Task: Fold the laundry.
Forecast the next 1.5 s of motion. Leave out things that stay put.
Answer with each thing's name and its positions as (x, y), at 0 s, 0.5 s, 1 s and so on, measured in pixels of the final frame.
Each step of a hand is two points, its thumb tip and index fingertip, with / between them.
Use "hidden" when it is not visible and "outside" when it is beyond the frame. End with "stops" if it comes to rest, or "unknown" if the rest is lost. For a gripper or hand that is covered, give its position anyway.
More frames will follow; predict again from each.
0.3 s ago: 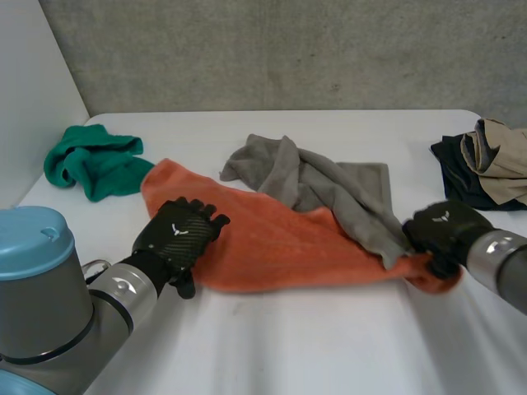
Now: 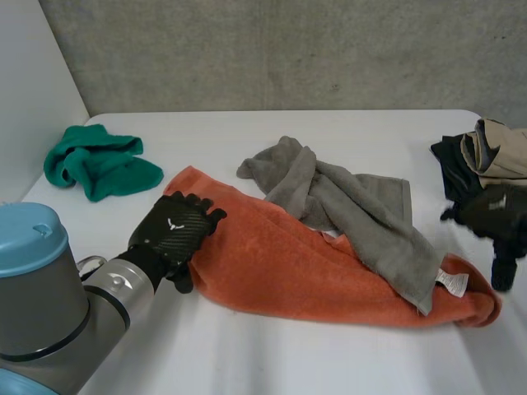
gray towel: (344, 210) (344, 210) (338, 206) (199, 241)
left robot hand: (185, 290)/(223, 213) (176, 275)/(210, 197) (160, 239)/(183, 156) (84, 177)/(72, 81)
right robot hand: (500, 287)/(443, 216) (361, 204)/(348, 143) (333, 193)/(329, 177) (232, 186)/(205, 120)

